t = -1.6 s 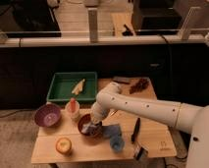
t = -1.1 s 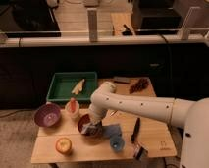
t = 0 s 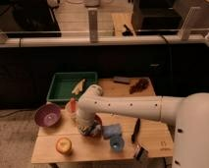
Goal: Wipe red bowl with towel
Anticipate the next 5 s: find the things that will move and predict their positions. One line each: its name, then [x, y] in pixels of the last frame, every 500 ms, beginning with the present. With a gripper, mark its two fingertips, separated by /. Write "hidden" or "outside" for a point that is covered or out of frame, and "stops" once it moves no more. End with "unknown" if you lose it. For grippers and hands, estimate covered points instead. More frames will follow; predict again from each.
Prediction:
light grey-blue towel: [90, 129] [90, 128] [90, 126] [91, 124] [92, 125] [92, 125] [92, 125] [92, 123] [96, 122] [98, 121] [97, 123]
red bowl: [90, 125] [90, 125] [90, 125] [91, 124] [93, 122] stops
robot's right gripper: [80, 129]/[79, 128] [79, 119]/[78, 118] [89, 116]/[87, 115] [97, 118]/[96, 117] [98, 126]/[97, 125] [87, 129]/[85, 128] [83, 122]/[82, 121] [86, 113]/[85, 112] [98, 110]/[97, 108] [105, 113]/[104, 112] [105, 122]/[104, 121]

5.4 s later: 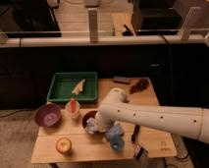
light grey-blue towel: [94, 126] [92, 125] [90, 123] [92, 120] [96, 119] [97, 121] [95, 125] stops
robot's right gripper: [99, 128]/[98, 127] [83, 127]/[82, 126] [81, 119]/[80, 118] [90, 108]/[89, 107] [99, 109]/[98, 108] [103, 117]/[102, 116] [103, 122]/[102, 121] stops

